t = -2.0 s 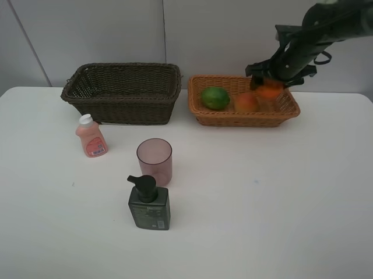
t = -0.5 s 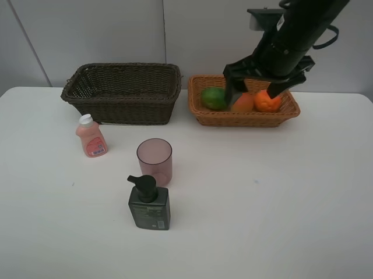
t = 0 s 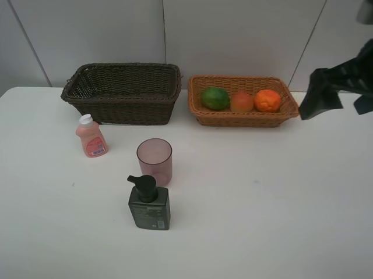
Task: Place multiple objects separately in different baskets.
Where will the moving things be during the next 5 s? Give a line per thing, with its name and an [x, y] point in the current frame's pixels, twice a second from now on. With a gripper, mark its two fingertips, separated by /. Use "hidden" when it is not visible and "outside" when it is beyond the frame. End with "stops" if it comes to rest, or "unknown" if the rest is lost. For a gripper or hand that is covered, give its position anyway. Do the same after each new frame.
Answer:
left gripper: outside outside outside outside outside outside outside [0, 107]/[22, 110] [34, 117]/[45, 114] [95, 135]/[86, 120] [104, 144]/[85, 127]

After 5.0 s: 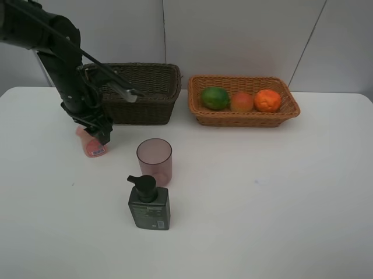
pink bottle with white cap: [92, 137] [88, 137] [90, 136] [93, 101] [97, 55] [107, 70] [119, 89] [134, 92] [146, 95] stops
left gripper: [104, 145]/[85, 127] [96, 138]/[89, 131] [98, 138]/[91, 131] [92, 97]/[97, 96] [85, 44]/[106, 50] [95, 60]/[115, 65] [103, 76]/[123, 81] [97, 68]/[125, 72] [96, 72]/[130, 75] [106, 117]/[144, 118] [116, 146]/[153, 147]

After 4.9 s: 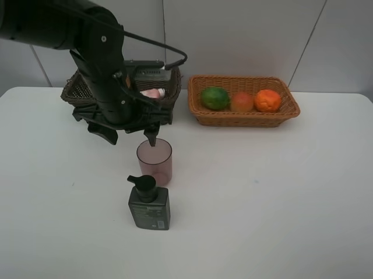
translucent pink cup: [155, 162] [154, 161] [154, 160] [153, 159] [153, 159] [145, 129] [115, 87] [98, 72] [100, 80] [102, 85] [113, 86]
left gripper: [114, 145]/[153, 146] [122, 151]/[151, 151] [130, 158]/[149, 157] [137, 165]/[148, 162] [138, 165]/[147, 162] [127, 132]/[137, 128] [96, 88]/[106, 84] [83, 72]/[91, 69] [90, 80]/[96, 77] [92, 87]/[98, 84] [97, 69]/[106, 67]

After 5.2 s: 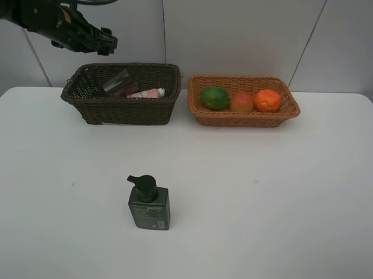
left gripper: [100, 55]/[111, 53] [120, 90]/[128, 83] [133, 138]/[135, 111] [135, 165]/[140, 127] [139, 179]/[149, 143] [144, 189]/[154, 153] [144, 199]/[151, 160] [143, 212]/[150, 175] [144, 219]/[148, 188] [145, 223]/[148, 197] [146, 221]/[150, 198]

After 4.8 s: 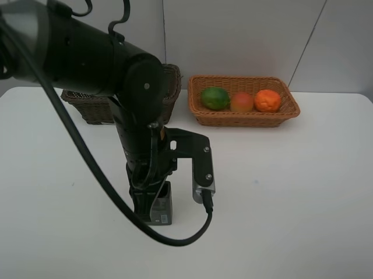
dark green pump bottle: [152, 199] [152, 199] [152, 173] [134, 121] [110, 64] [92, 48] [85, 59] [87, 77] [90, 86] [103, 90] [106, 91]
left gripper: [146, 221]/[150, 198] [146, 221]/[150, 198] [159, 187]/[148, 172] [137, 126]/[137, 120] [103, 62]/[122, 62] [83, 47]/[102, 47] [76, 58]/[95, 57] [75, 70]/[97, 70] [68, 66]/[96, 68] [50, 44]/[89, 49] [0, 41]/[41, 45]

